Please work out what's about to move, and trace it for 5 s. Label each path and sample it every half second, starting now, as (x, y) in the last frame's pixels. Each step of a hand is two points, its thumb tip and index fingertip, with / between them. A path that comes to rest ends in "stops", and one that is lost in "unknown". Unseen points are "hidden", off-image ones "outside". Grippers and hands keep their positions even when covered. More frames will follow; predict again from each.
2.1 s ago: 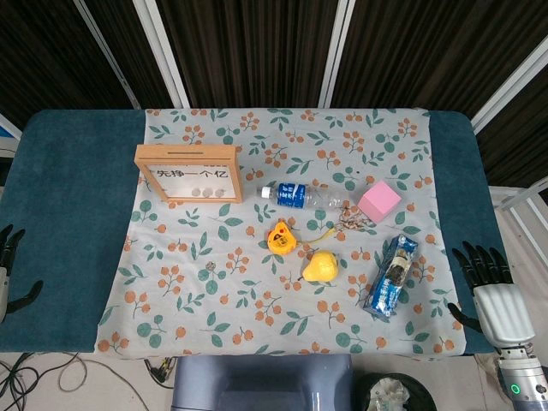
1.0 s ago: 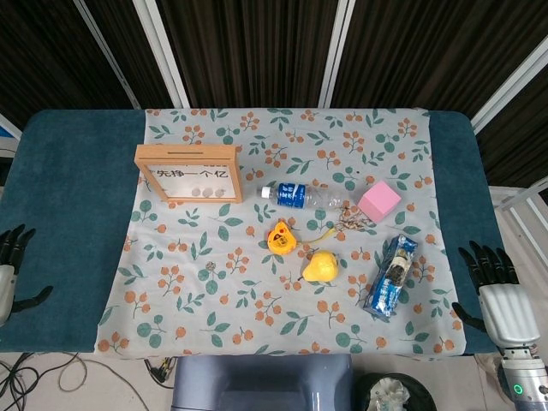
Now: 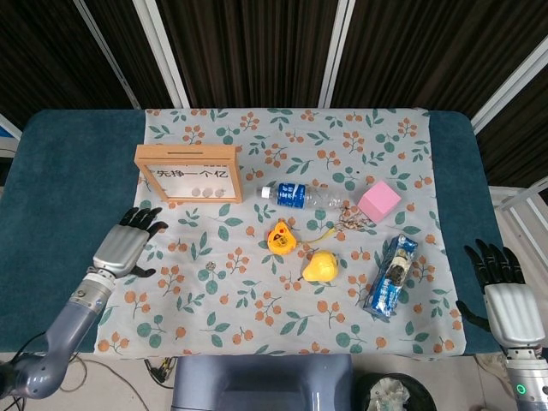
left hand: (155, 271)/(168, 226) (178, 265)/(191, 223) (194, 267)/(204, 233) (205, 266)/(213, 236) (209, 267)/(215, 237) (210, 269)/(216, 240) (211, 270)/(217, 241) (211, 269)/(217, 241) (212, 269)/(217, 242) (212, 269)/(217, 245) (213, 268)/(218, 249)
right hand: (457, 301)/(465, 247) (459, 300)/(467, 245) (459, 299)/(469, 245) (460, 299)/(471, 244) (460, 298)/(471, 244) stops

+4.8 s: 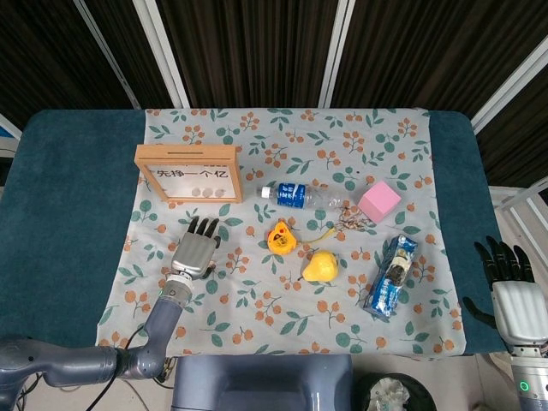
left hand: (212, 269)/(218, 247) (213, 267)/(218, 253) (214, 265)/(217, 258) (214, 265)/(215, 259) (213, 262)/(214, 259) (217, 255)/(218, 251) (229, 239)/(230, 235) (229, 199)/(229, 195) (196, 151)/(196, 147) (176, 137)/(176, 133) (173, 134)/(173, 131)

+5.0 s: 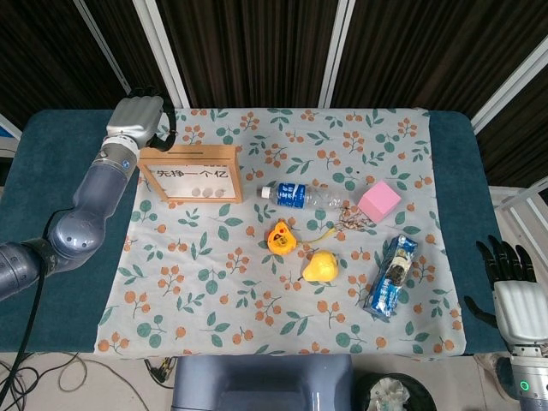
left hand: (173, 134)/(173, 131) (178, 143)/(179, 140) (183, 146)/(184, 142) (186, 148)/(187, 145) (187, 151)/(187, 147) (187, 152)/(188, 148) (187, 155)/(188, 150) (185, 155)/(186, 144) (166, 143)/(176, 117) (93, 224)/(98, 182) (99, 256)/(100, 214)

